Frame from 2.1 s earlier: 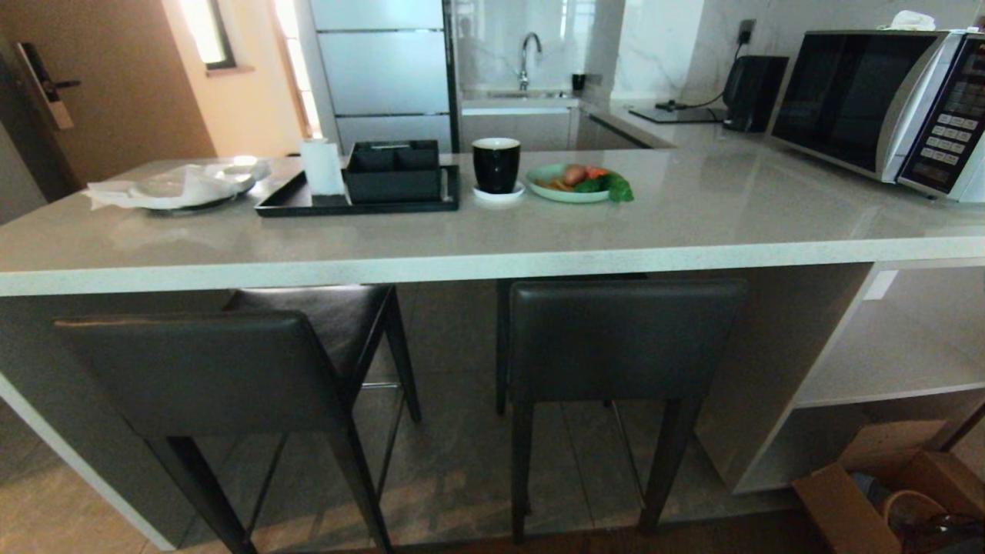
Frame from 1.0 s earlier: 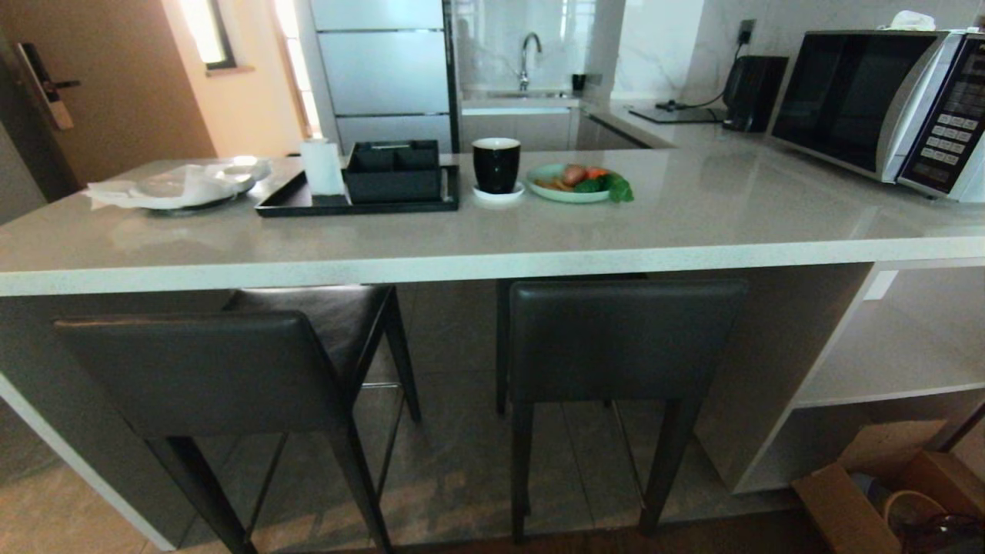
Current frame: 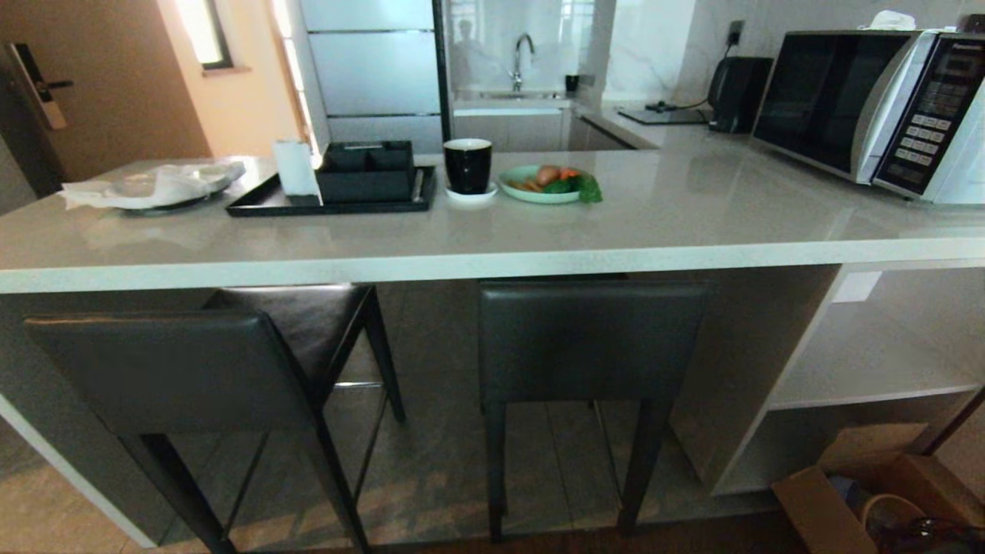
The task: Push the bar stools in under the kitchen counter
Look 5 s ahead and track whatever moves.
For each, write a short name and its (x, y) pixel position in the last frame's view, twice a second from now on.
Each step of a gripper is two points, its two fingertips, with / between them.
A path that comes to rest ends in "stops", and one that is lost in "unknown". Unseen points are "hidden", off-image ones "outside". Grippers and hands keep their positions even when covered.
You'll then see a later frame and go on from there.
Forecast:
black leather bar stool: (582, 377) (529, 379) (494, 379) (496, 376) (497, 367) (498, 354) (498, 342) (502, 363) (506, 397) (508, 411) (508, 411)

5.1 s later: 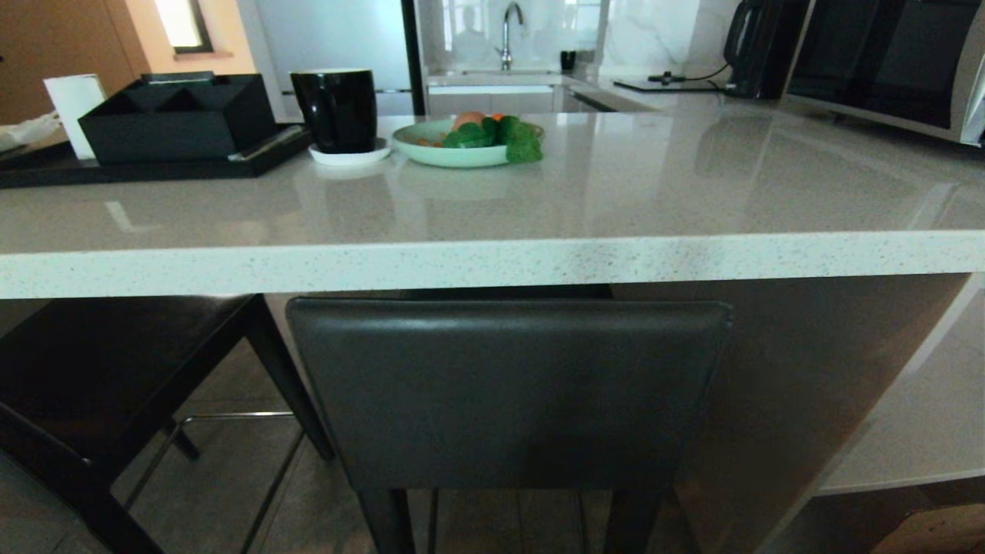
black leather bar stool: (508, 411) (508, 411) (508, 411) (508, 411) (508, 411) (508, 411) (508, 411) (508, 411) (508, 411) (499, 408) (481, 402)
robot's left gripper: outside outside outside outside outside (55, 431)/(150, 463) (189, 410)/(249, 469) (252, 377)/(304, 424) (300, 344)/(345, 388) (332, 359)/(372, 400) (347, 344)/(384, 387)
robot's right gripper: outside outside outside outside outside (908, 472)/(960, 416) (858, 489)/(877, 413) (806, 459)/(812, 387) (756, 435)/(757, 370) (692, 431)/(692, 365) (666, 423)/(662, 355)

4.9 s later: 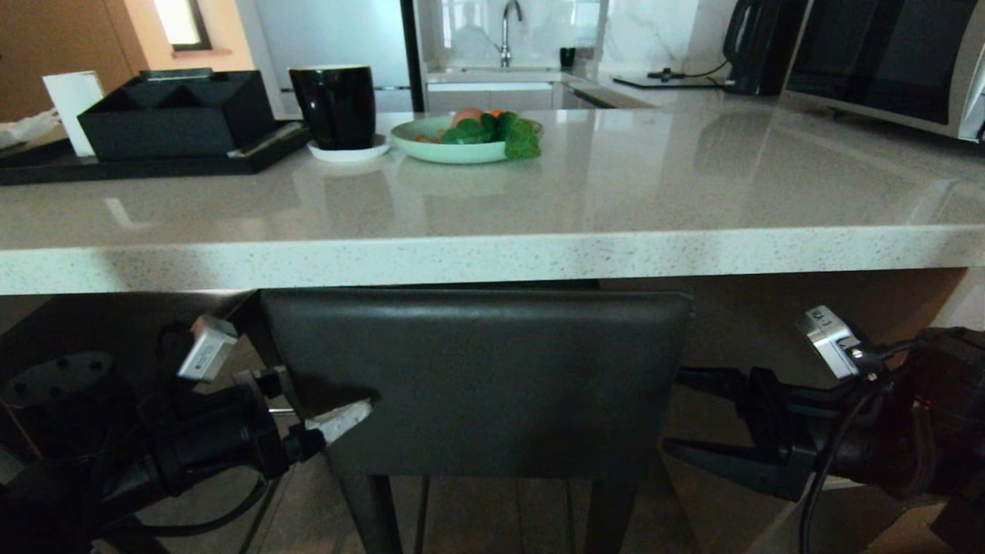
black leather bar stool: (480, 402) (482, 402) (486, 401) (489, 399) (492, 396) (491, 400) (491, 403) (492, 406) (494, 406) (495, 407) (503, 410)
robot's left gripper: (347, 347)/(384, 390) (345, 349)/(382, 392) (352, 355)/(385, 402) (359, 358)/(389, 410) (357, 360)/(387, 413) (356, 363)/(387, 416) (356, 364)/(387, 419) (354, 365)/(385, 422) (356, 367)/(386, 426) (356, 365)/(387, 423) (388, 373)/(425, 435)
robot's right gripper: (670, 428)/(665, 357) (671, 403)/(672, 345) (658, 397)/(662, 339) (627, 410)/(628, 350) (622, 410)/(624, 349) (624, 409)/(625, 347) (626, 412)/(627, 349) (630, 415)/(629, 350) (633, 418)/(632, 351) (633, 417)/(631, 350) (641, 412)/(641, 349)

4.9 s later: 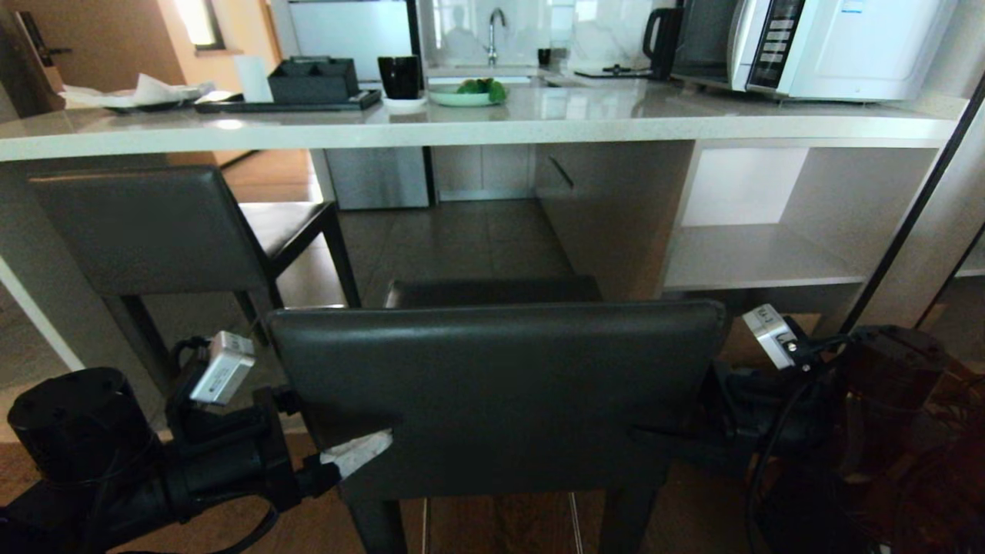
black leather bar stool: (499, 409) (515, 412) (523, 413) (534, 415) (541, 415) stops
robot's left gripper: (374, 368)/(410, 427) (404, 379)/(441, 443) (402, 372)/(445, 423) (405, 373)/(449, 429) (424, 377)/(468, 444) (366, 365)/(411, 418) (310, 367)/(356, 422) (155, 339)/(225, 358) (49, 339)/(150, 317) (51, 327)/(165, 313) outside/(96, 367)
robot's right gripper: (636, 413)/(636, 348) (656, 412)/(656, 350) (673, 444)/(664, 369) (661, 434)/(654, 358) (662, 395)/(665, 336) (677, 404)/(677, 344) (748, 403)/(746, 347) (856, 319)/(877, 300) (908, 264)/(964, 271) (918, 308)/outside (975, 392)/outside

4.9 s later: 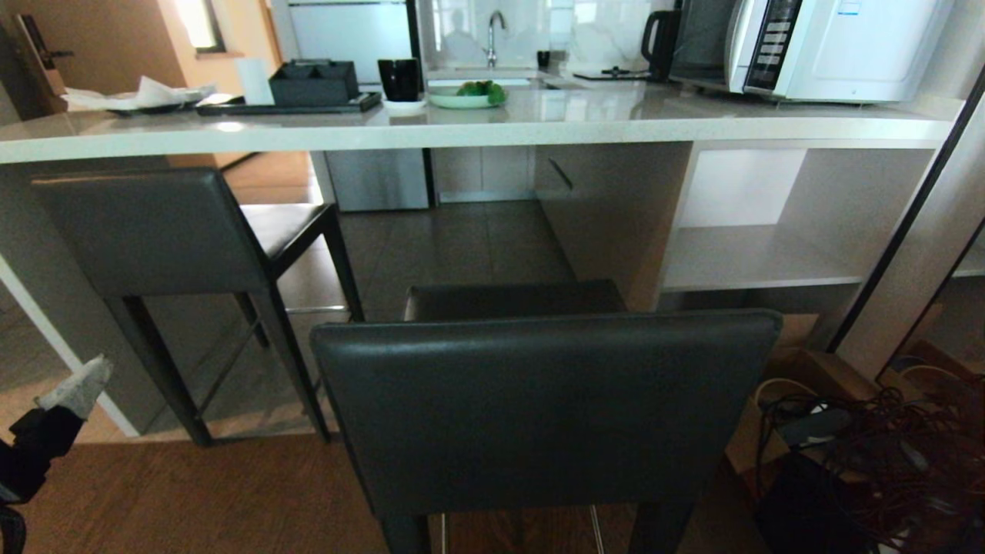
black leather bar stool: (543, 414) (543, 414) (543, 414) (543, 414) (543, 414) (543, 414) (543, 414) (543, 414) (539, 408) (534, 399) (577, 398)
robot's left gripper: outside/(119, 340) outside/(86, 521) outside outside outside outside outside outside stops
robot's right gripper: (950, 352)/outside outside outside outside outside outside outside outside stops

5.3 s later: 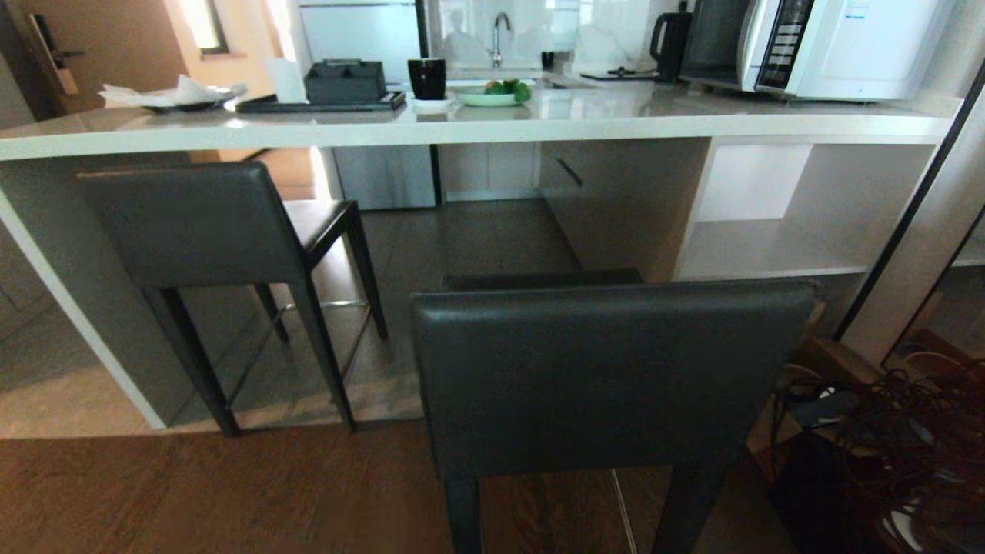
black leather bar stool: (602, 397) (685, 394) (754, 394) (786, 396) (812, 397) (836, 397) (855, 397) (859, 400) (869, 417) (880, 438) (890, 454)

